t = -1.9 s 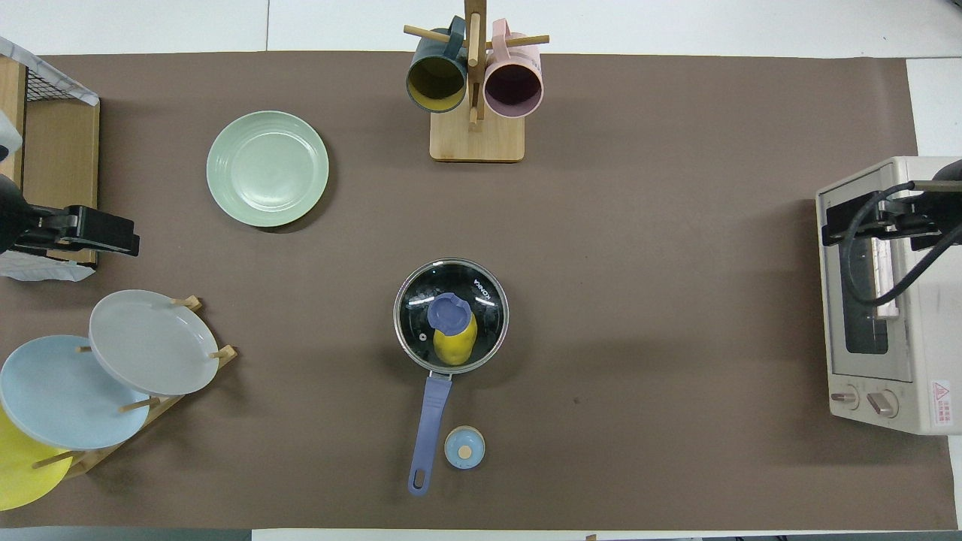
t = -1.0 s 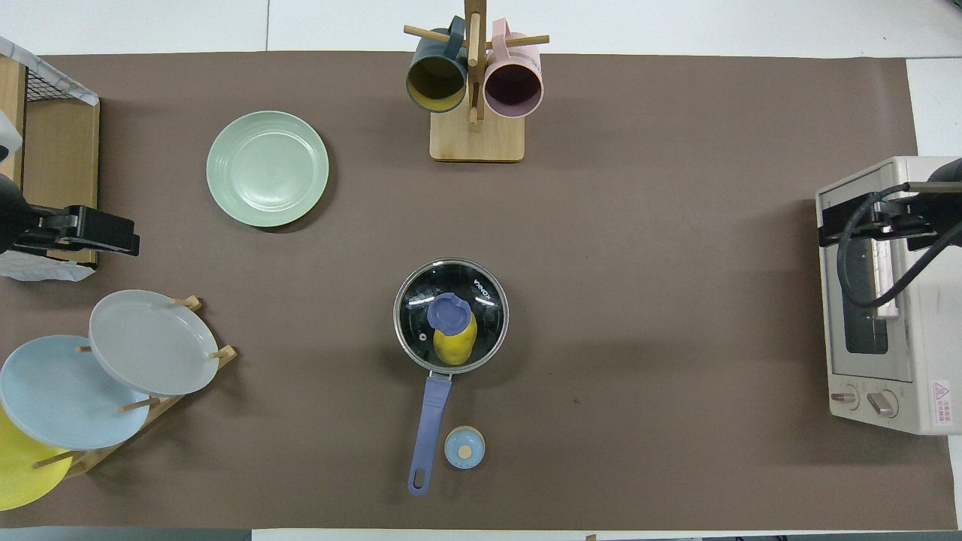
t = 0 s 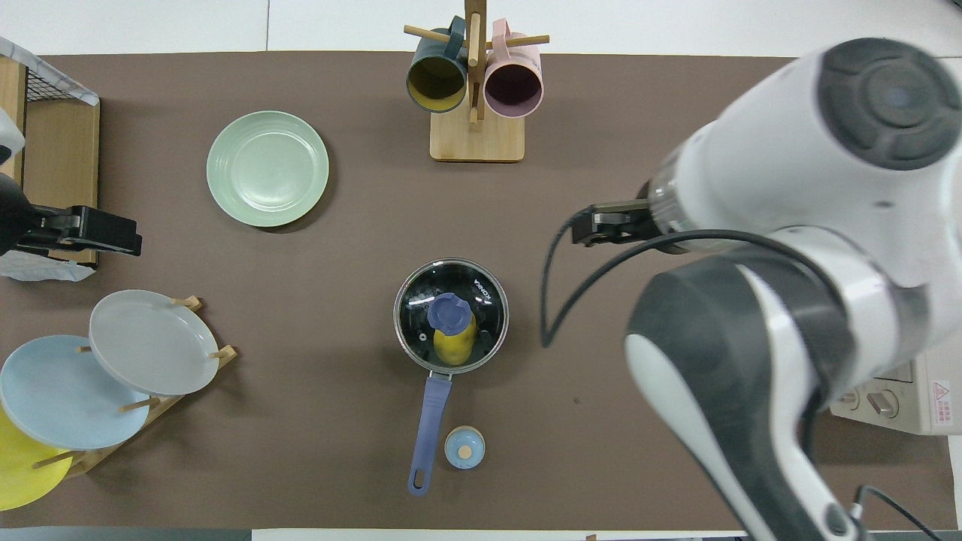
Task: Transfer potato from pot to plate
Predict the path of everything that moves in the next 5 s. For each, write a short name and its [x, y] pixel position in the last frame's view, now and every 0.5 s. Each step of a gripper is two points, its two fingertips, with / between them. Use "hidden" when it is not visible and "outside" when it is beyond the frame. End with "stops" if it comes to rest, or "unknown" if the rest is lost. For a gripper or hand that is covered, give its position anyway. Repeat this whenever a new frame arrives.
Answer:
glass lid with blue knob: [451, 314] hidden hidden hidden hidden [541, 239] [655, 230] [695, 259] [692, 274] stops
robot's left gripper: [131, 244]/[44, 244] [131, 240]/[45, 240] [129, 238]/[43, 239] [129, 237]/[43, 237] [131, 237]/[45, 238] [144, 234]/[58, 233] [296, 261]/[215, 263] [459, 317]/[396, 316] [472, 320]/[415, 319] [477, 322]/[422, 320] [478, 330]/[424, 327]
robot's right gripper: [664, 234]/[589, 237] [489, 280]/[423, 284] [476, 295]/[416, 301] [473, 308]/[419, 314] [471, 309]/[430, 313] [554, 243]/[509, 249] [699, 212]/[657, 221] [727, 246]/[689, 254] [722, 266]/[685, 274] [720, 265]/[683, 273] [754, 245]/[695, 258]

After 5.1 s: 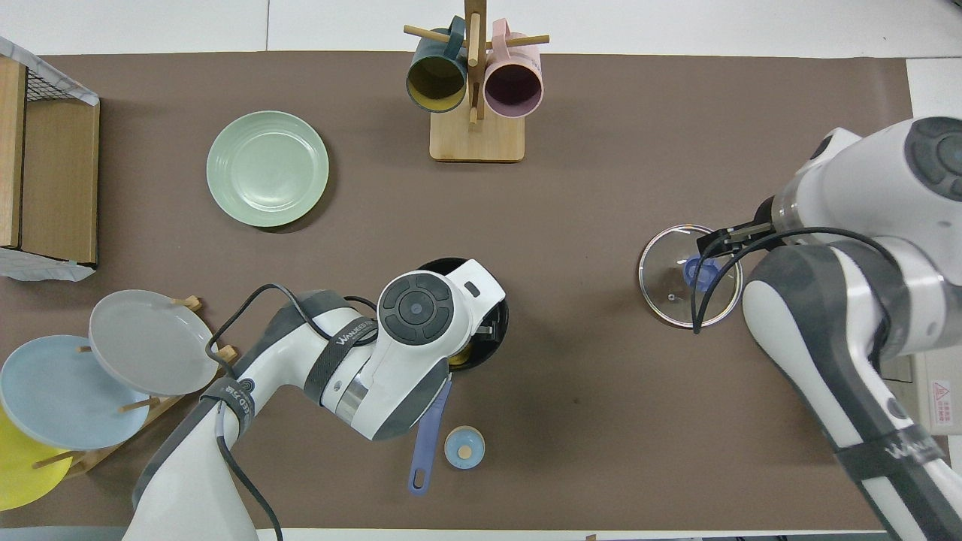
yellow potato: [454, 335] [454, 335] [443, 325] [401, 288] [299, 205] [254, 164] stops
robot's left gripper: [478, 330]/[424, 328] [470, 330]/[432, 328] [469, 329]/[433, 328] [439, 287]/[399, 290] [298, 179]/[256, 182] [268, 149]/[233, 147] [273, 161]/[239, 158] [270, 154]/[217, 150] [180, 134]/[108, 129] [105, 206]/[16, 199] [126, 249]/[41, 247]
robot's right gripper: [771, 236]/[709, 249] [859, 228]/[776, 233] [892, 240]/[804, 242] [908, 248]/[818, 249] [923, 244]/[834, 242] [940, 244]/[850, 239] [937, 244]/[848, 239] [930, 244]/[842, 240] stops

